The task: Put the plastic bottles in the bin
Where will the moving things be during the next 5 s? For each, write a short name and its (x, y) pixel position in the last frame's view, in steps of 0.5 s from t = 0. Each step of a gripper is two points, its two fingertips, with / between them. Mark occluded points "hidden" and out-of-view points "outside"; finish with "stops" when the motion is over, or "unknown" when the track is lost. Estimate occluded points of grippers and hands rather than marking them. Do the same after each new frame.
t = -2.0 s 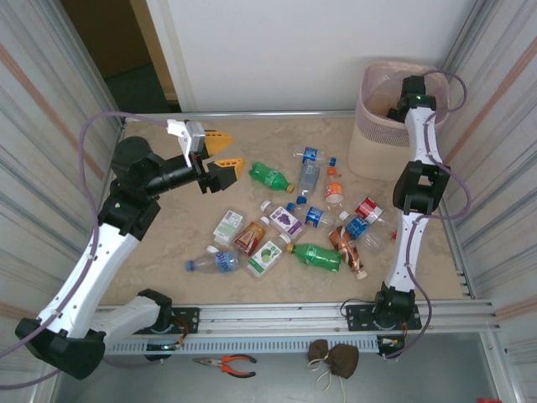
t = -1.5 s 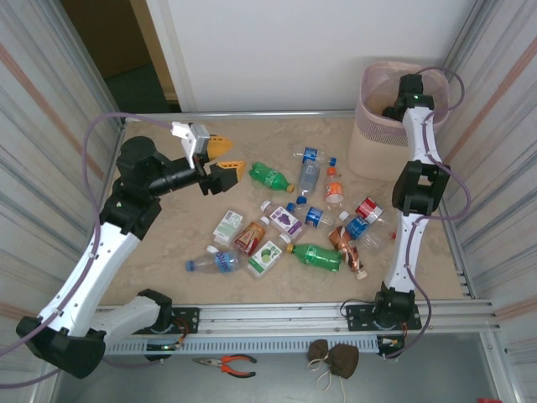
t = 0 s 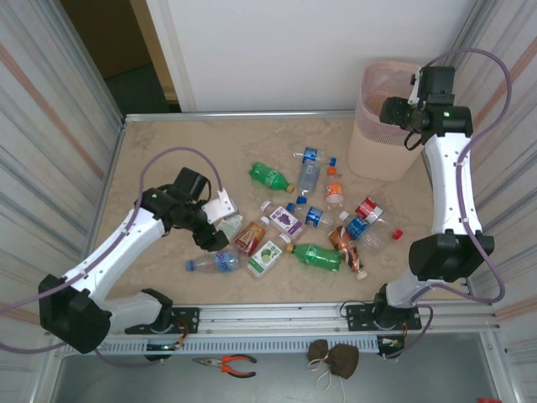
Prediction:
clear water bottle with light blue label: (215, 263) (213, 263) (211, 264) (215, 254) (223, 239) (236, 213) (253, 181) (258, 175) (261, 176) (264, 176) (295, 142)
robot's left gripper: (217, 221)/(226, 241) (230, 240)/(233, 263) (232, 249)/(234, 268) (232, 252)/(233, 266) (238, 236)/(240, 251) (250, 189)/(255, 204) (256, 162)/(260, 179) (262, 163)/(263, 183) (264, 162)/(265, 185) (263, 158)/(264, 188) (250, 156)/(256, 191)
robot's right gripper: (389, 112)/(414, 117) (386, 122)/(411, 127) (392, 123)/(416, 129) (393, 121)/(417, 128) (382, 126)/(405, 131) (325, 149)/(345, 137) (282, 194)/(292, 161) (259, 202)/(265, 171) (259, 199)/(263, 177) (260, 196)/(264, 177) (275, 174)/(282, 157)

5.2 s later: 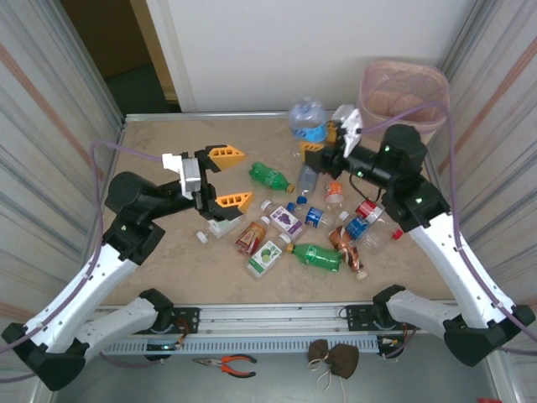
clear water bottle with light blue label: (308, 128) (405, 64) (419, 67) (401, 94) (390, 110) hidden hidden hidden hidden hidden hidden
robot's left gripper: (245, 158)/(252, 194) (236, 162)/(246, 197) (231, 158)/(246, 187) (232, 158)/(249, 183) (228, 160)/(246, 182) (225, 162)/(243, 180) (213, 169)/(232, 178) (215, 188)/(234, 195) (216, 203)/(235, 210) (214, 215)/(233, 228) (214, 224)/(231, 236)
robot's right gripper: (301, 143)/(313, 130) (391, 76)/(405, 77) (408, 74)/(419, 80) (386, 111)/(396, 117) (377, 126)/(391, 133) (377, 124)/(395, 133) (386, 101)/(406, 110) (383, 89)/(407, 96) (378, 108)/(403, 114) (377, 117)/(401, 124) (374, 121)/(397, 128)

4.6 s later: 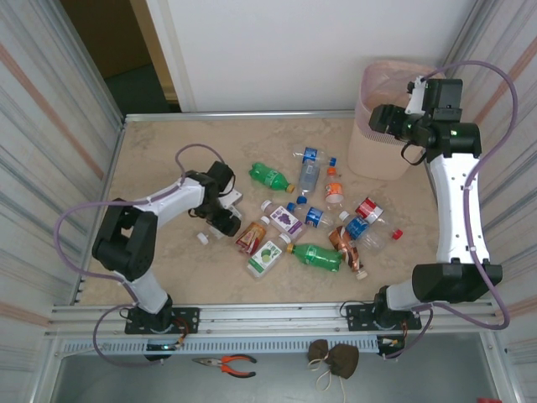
clear square bottle with pale label: (222, 225) (224, 228) (224, 229) (224, 230) (224, 228) (232, 182) (232, 150) (245, 155) (256, 162) (261, 167) (262, 166)
robot's left gripper: (213, 218)/(232, 231) (215, 225)/(231, 237) (215, 226)/(230, 238) (212, 231)/(228, 243) (212, 229)/(226, 239) (222, 190)/(237, 199) (230, 158)/(242, 168) (244, 155)/(251, 171) (265, 171)/(266, 195) (267, 173)/(267, 197) (265, 169)/(266, 198)
robot's right gripper: (376, 118)/(401, 125) (374, 122)/(397, 129) (371, 123)/(394, 130) (368, 124)/(391, 130) (367, 126)/(390, 132) (359, 121)/(381, 124) (328, 123)/(346, 117) (288, 157)/(302, 132) (263, 174)/(268, 140) (259, 175)/(260, 149) (259, 173)/(260, 150)

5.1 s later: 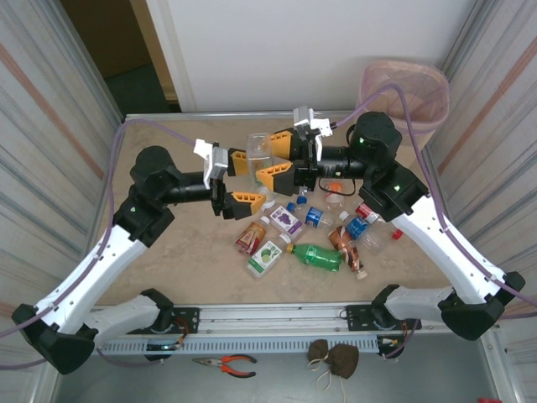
clear square bottle with pale label: (262, 166) (326, 109) (374, 91) (409, 97) hidden hidden hidden hidden hidden hidden hidden
robot's left gripper: (262, 167)/(265, 198) (251, 169)/(258, 200) (247, 171)/(255, 202) (246, 173)/(255, 203) (246, 174)/(255, 204) (246, 175)/(255, 204) (245, 174)/(255, 203) (246, 179)/(259, 202) (242, 195)/(257, 211) (240, 222)/(257, 235) (239, 235)/(256, 248)
robot's right gripper: (259, 171)/(261, 149) (312, 103)/(325, 90) (392, 55)/(412, 55) (404, 79)/(424, 82) (394, 114)/(413, 116) (388, 123)/(409, 126) (395, 108)/(418, 112) (395, 86)/(423, 88) (377, 117)/(405, 117) (373, 147)/(400, 148) (372, 154)/(399, 155)

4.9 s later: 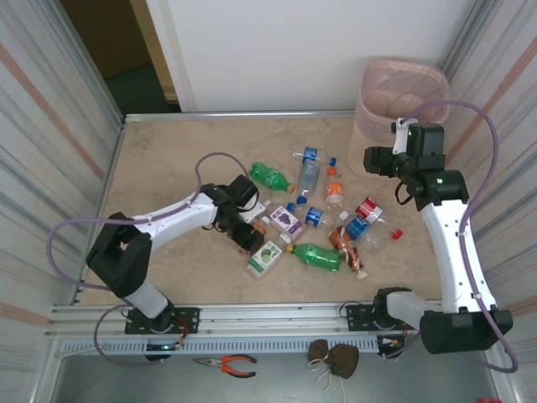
amber tea bottle with red label: (251, 237) (252, 236) (236, 231) (237, 230) (239, 228) (254, 192) (271, 189) (276, 194) (279, 197) (300, 179) (341, 138)
robot's left gripper: (240, 233)/(256, 247) (238, 240)/(253, 251) (225, 240)/(241, 248) (225, 242)/(240, 250) (227, 241)/(241, 248) (253, 204)/(263, 213) (276, 197)/(279, 212) (287, 206)/(285, 224) (286, 207)/(284, 227) (276, 196)/(278, 225) (270, 192)/(275, 221)
robot's right gripper: (372, 155)/(399, 155) (371, 154)/(398, 155) (371, 154)/(397, 155) (369, 157)/(395, 157) (364, 156)/(389, 157) (338, 152)/(359, 148) (300, 168)/(312, 149) (279, 179)/(283, 159) (275, 179)/(277, 170) (290, 171)/(294, 162) (367, 105)/(376, 105)

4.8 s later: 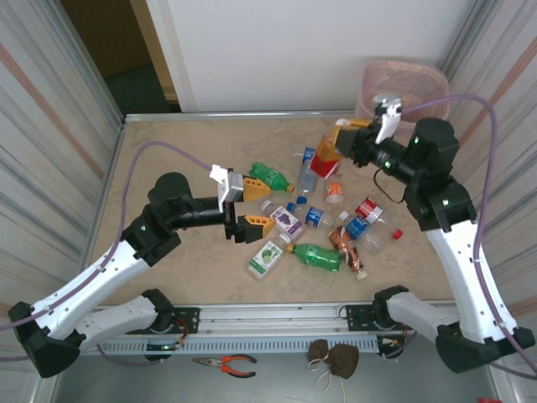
amber tea bottle with red label: (329, 151) (360, 119) (391, 88) (383, 94) (382, 106) (381, 112) stops
robot's left gripper: (270, 193)/(275, 222) (268, 192)/(274, 220) (257, 185)/(266, 210) (251, 182)/(263, 205) (248, 181)/(260, 203) (246, 182)/(259, 203) (252, 183)/(265, 201) (267, 213)/(281, 232) (257, 240)/(276, 260) (255, 253)/(274, 272) (255, 258)/(273, 275)
robot's right gripper: (336, 127)/(344, 124) (404, 78)/(411, 83) (419, 63)/(423, 70) (398, 78)/(402, 84) (390, 95)/(396, 103) (403, 80)/(415, 95) (418, 64)/(432, 79) (406, 96)/(422, 110) (403, 115)/(419, 129) (396, 121)/(413, 135) (393, 121)/(409, 135)

